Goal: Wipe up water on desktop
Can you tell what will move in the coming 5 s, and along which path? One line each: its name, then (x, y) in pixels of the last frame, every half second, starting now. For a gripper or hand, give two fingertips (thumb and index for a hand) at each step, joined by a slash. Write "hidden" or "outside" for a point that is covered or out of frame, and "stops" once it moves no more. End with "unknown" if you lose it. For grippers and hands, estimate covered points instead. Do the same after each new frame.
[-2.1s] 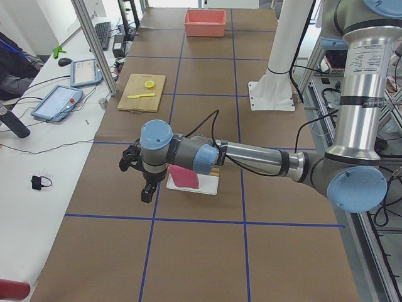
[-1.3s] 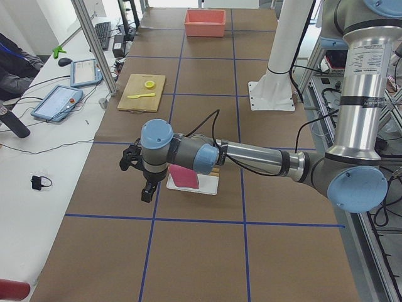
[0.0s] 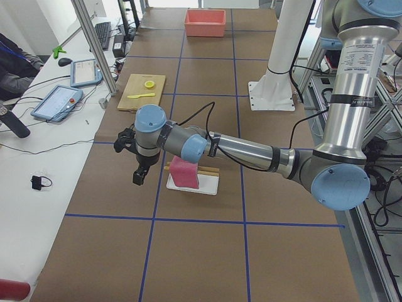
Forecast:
pink and grey cloth: (184, 174) (184, 174) (184, 174) (184, 175) (180, 172) (174, 167) (167, 159) (159, 130) (166, 106) (176, 88) (186, 70)
robot's left gripper: (142, 182)/(153, 164) (163, 179)/(169, 161) (171, 178)/(176, 164) (173, 173)/(175, 168) (174, 170)/(174, 170) (175, 163)/(176, 163) (158, 146)/(158, 146) (151, 120)/(151, 120) (159, 99)/(159, 98) (172, 76)/(172, 75) (181, 60)/(181, 60)
robot's right gripper: (202, 0)/outside (202, 1)/outside (202, 1)/outside (202, 1)/outside (202, 1)/outside (202, 0)/outside outside outside (195, 8)/(191, 3) (193, 21)/(186, 16) (193, 35)/(185, 30)

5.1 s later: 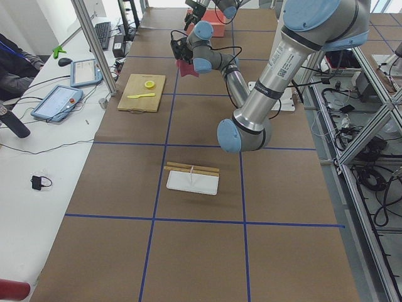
pink and grey cloth: (187, 67) (191, 58) (195, 48) (193, 48) (191, 48) (191, 47) (191, 46) (190, 46) (191, 54) (191, 62) (192, 66)
robot's left gripper: (182, 59)/(182, 58) (187, 46)/(187, 46) (191, 40)/(191, 40) (192, 40)/(192, 39) (188, 40)/(188, 40) (185, 37)/(185, 37) (186, 38)/(186, 38) (187, 39)/(186, 38) (186, 46)/(184, 42) (185, 54)/(180, 39) (179, 75)/(177, 60)
robot's right gripper: (192, 37)/(185, 32) (197, 48)/(188, 42) (199, 54)/(190, 47) (200, 54)/(192, 48) (203, 55)/(193, 49) (203, 56)/(194, 50) (200, 56)/(195, 52) (197, 55)/(197, 54) (197, 54)/(197, 53) (197, 52)/(197, 52) (193, 48)/(193, 47)

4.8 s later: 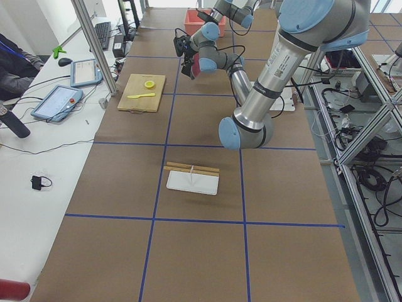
pink and grey cloth: (192, 66) hidden hidden hidden (186, 48) (197, 55) (203, 70) (205, 76) (208, 72) (210, 67) (212, 61)
robot's left gripper: (182, 64)/(178, 48) (174, 85)/(177, 72) (161, 99)/(168, 91) (137, 142)/(147, 129) (131, 198)/(139, 178) (136, 208)/(143, 187) (137, 209)/(144, 187) (137, 208)/(144, 187) (140, 210)/(146, 188) (152, 212)/(156, 190) (155, 212)/(159, 189)
robot's right gripper: (196, 50)/(196, 50) (190, 44)/(189, 44) (186, 37)/(186, 37) (187, 35)/(186, 35) (193, 32)/(193, 32) (205, 48)/(205, 48) (210, 69)/(210, 69) (209, 77)/(209, 77) (213, 66)/(213, 66) (217, 50)/(217, 50) (218, 44)/(218, 44)

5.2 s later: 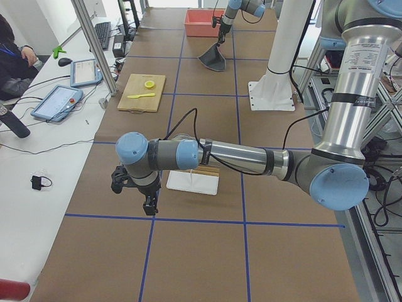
pink and grey cloth: (213, 59) (211, 72) (208, 85) (208, 81) (208, 70) (208, 59) (204, 42) (198, 23) (197, 11) (204, 12) (211, 12)
person's hand: (23, 58)/(30, 65) (17, 52)/(19, 54) (10, 46)/(8, 43) (9, 43)/(5, 39) (9, 43)/(5, 37) (9, 42)/(6, 36) (8, 41)/(5, 34) (7, 39)/(3, 33) (6, 38)/(3, 32) (8, 37)/(5, 30) (9, 36)/(6, 29)
robot's right gripper: (217, 47)/(217, 47) (209, 70)/(209, 70) (205, 85)/(205, 85) (207, 79)/(207, 79) (213, 59)/(213, 58) (214, 44)/(214, 44) (205, 35)/(205, 34) (196, 8)/(196, 8) outside outside outside

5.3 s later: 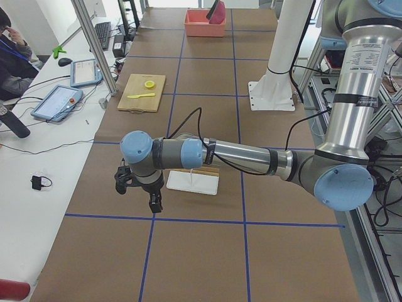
pink and grey cloth: (216, 13) (216, 16) (215, 20) stops
person's hand: (10, 35)/(7, 28) (10, 37)/(7, 31) (10, 39)/(6, 33) (11, 37)/(9, 32) (16, 35)/(16, 30) (22, 40)/(25, 38) (28, 44)/(33, 46) (34, 55)/(38, 58) (40, 65)/(41, 70) stops
robot's left gripper: (160, 209)/(160, 186) (160, 209)/(160, 186) (160, 209)/(160, 187) (160, 210)/(161, 188) (161, 211)/(162, 189) (163, 212)/(163, 190) (164, 214)/(164, 191) stops
robot's right gripper: outside outside outside outside (211, 2)/outside stops

